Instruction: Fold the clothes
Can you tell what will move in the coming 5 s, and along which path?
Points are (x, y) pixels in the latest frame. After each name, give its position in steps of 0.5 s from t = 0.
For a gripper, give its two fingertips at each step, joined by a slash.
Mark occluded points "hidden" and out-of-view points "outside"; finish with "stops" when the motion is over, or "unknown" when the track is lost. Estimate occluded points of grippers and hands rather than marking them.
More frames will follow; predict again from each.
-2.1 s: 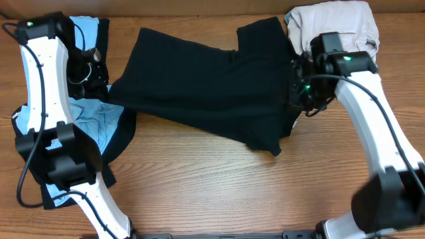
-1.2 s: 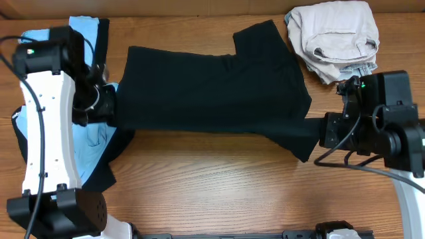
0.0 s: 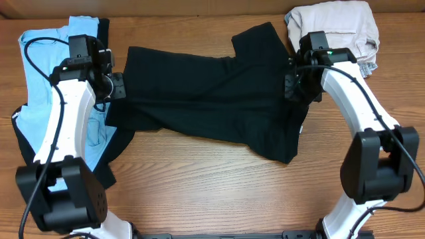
black T-shirt: (215, 94) (216, 94) (216, 94) (216, 94) (216, 94) (228, 98) stops
robot's left gripper: (118, 92)/(118, 92) (129, 95)/(129, 95) (110, 96)/(141, 91) (101, 109)/(136, 102) (105, 120)/(138, 113) (109, 130)/(141, 124) (129, 125)/(159, 123) (141, 121)/(169, 120) (137, 137)/(166, 137) (133, 160)/(163, 160) (147, 113)/(176, 116)
robot's right gripper: (290, 99)/(290, 99) (291, 80)/(291, 80) (277, 91)/(304, 91) (271, 122)/(300, 131) (284, 147)/(289, 149) (310, 150)/(311, 150) (309, 117)/(334, 129) (309, 104)/(329, 114) (308, 108)/(329, 117) stops

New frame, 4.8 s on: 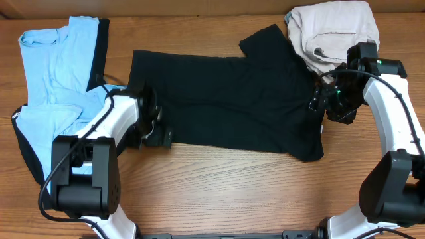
black T-shirt: (231, 99) (231, 99) (232, 101) (232, 104) (232, 107) (230, 116) (228, 125) (226, 130) stops
robot's left gripper: (141, 143)/(170, 144) (150, 109)/(178, 112) (150, 116)/(178, 117) (146, 123)/(174, 123) (143, 133)/(172, 133) (139, 159)/(169, 158) (142, 149)/(172, 147) (130, 91)/(161, 91) (115, 76)/(144, 74) (123, 86)/(149, 84) (132, 86)/(143, 85)
robot's right gripper: (307, 109)/(329, 118) (306, 109)/(330, 118) (289, 106)/(308, 111) (285, 127)/(304, 132) (286, 139)/(307, 148) (282, 153)/(304, 164) (289, 119)/(319, 132) (289, 101)/(321, 109) (288, 99)/(320, 106) (289, 98)/(320, 106) (292, 93)/(315, 98)

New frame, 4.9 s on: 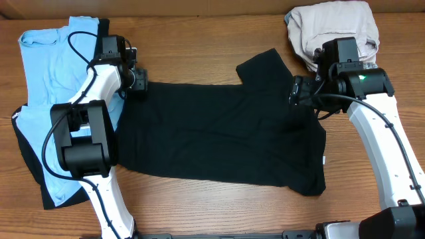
black T-shirt: (225, 130) (225, 130) (225, 130) (225, 130) (225, 130) (224, 129) (222, 131) (223, 141) (223, 148) stops
robot's left gripper: (129, 85)/(145, 84) (140, 89)/(140, 89) (145, 89)/(145, 89) (144, 90)/(144, 90) (144, 91)/(144, 91) (137, 95)/(137, 95) (127, 79)/(127, 79) (126, 101)/(126, 101) (125, 126)/(126, 126) (113, 133)/(137, 131) (118, 122)/(141, 119)
robot's right gripper: (291, 95)/(317, 101) (289, 61)/(305, 64) (272, 64)/(289, 64) (269, 64)/(285, 64) (275, 64)/(281, 64) (280, 73)/(280, 73) (295, 72)/(295, 72) (297, 125)/(298, 125) (306, 155)/(311, 157) (299, 145)/(315, 152) (285, 143)/(299, 149)

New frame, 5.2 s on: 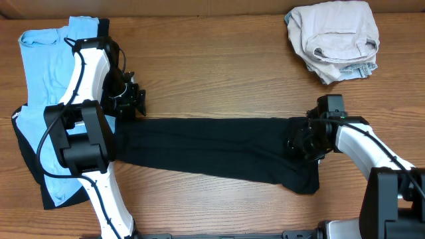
black T-shirt: (223, 149) (241, 149) (246, 149) (246, 149) (246, 149) (247, 149) (256, 150) (260, 151) stops
robot's left gripper: (123, 117)/(145, 113) (127, 113)/(153, 109) (139, 112)/(164, 112) (127, 118)/(156, 117) (109, 115)/(143, 108) (115, 127)/(148, 120) (115, 126)/(147, 119) (111, 123)/(145, 115) (110, 132)/(147, 125) (130, 134)/(162, 130) (152, 132)/(178, 136)
robot's right gripper: (287, 143)/(300, 151) (315, 140)/(327, 151) (322, 134)/(335, 147) (309, 122)/(324, 133) (284, 140)/(301, 150) (286, 140)/(303, 152) (303, 141)/(317, 153) (310, 124)/(329, 138) (320, 112)/(346, 127) stops

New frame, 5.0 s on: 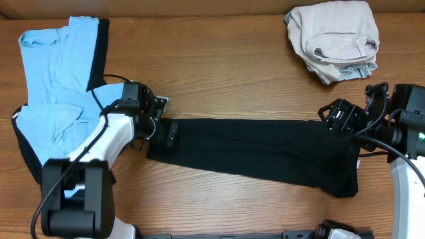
black T-shirt: (261, 151) (261, 151) (258, 149) (237, 138) (246, 140) (252, 141) stops
robot's left gripper: (152, 132)/(178, 136) (154, 140)/(166, 142) (157, 132)/(158, 132) (137, 102)/(137, 102) (184, 100)/(185, 100) (220, 118)/(221, 118) (237, 121)/(250, 129) (251, 108)/(266, 117) (220, 87)/(238, 95) (195, 77)/(214, 85) (154, 78)/(173, 83)
robot's right gripper: (320, 112)/(347, 128) (320, 112)/(347, 128) (320, 112)/(347, 127) (320, 112)/(346, 128) (318, 112)/(344, 128) (318, 112)/(344, 128) (317, 112)/(343, 128) (306, 129)/(330, 147) (298, 149)/(317, 165) (291, 154)/(293, 156) (321, 151)/(322, 151)

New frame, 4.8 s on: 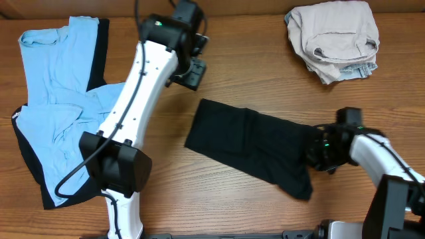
black T-shirt: (256, 144) (245, 141) (235, 137) (224, 134) (221, 134) (212, 132) (198, 130) (199, 130) (214, 122) (218, 119) (212, 121)
robot's left gripper: (175, 77)/(193, 83) (138, 77)/(157, 81) (138, 75)/(158, 79) (140, 70)/(160, 74) (140, 69)/(160, 74) (132, 63)/(152, 65) (121, 64)/(141, 64) stops
robot's right gripper: (304, 159)/(304, 159) (313, 128)/(314, 128) (230, 120)/(234, 120) (196, 155)/(211, 150) (210, 119)/(230, 114) (183, 119)/(185, 119) (187, 148)/(206, 137) (187, 150)/(206, 144) (228, 116)/(246, 117) (220, 129)/(234, 124) (207, 146)/(222, 130)

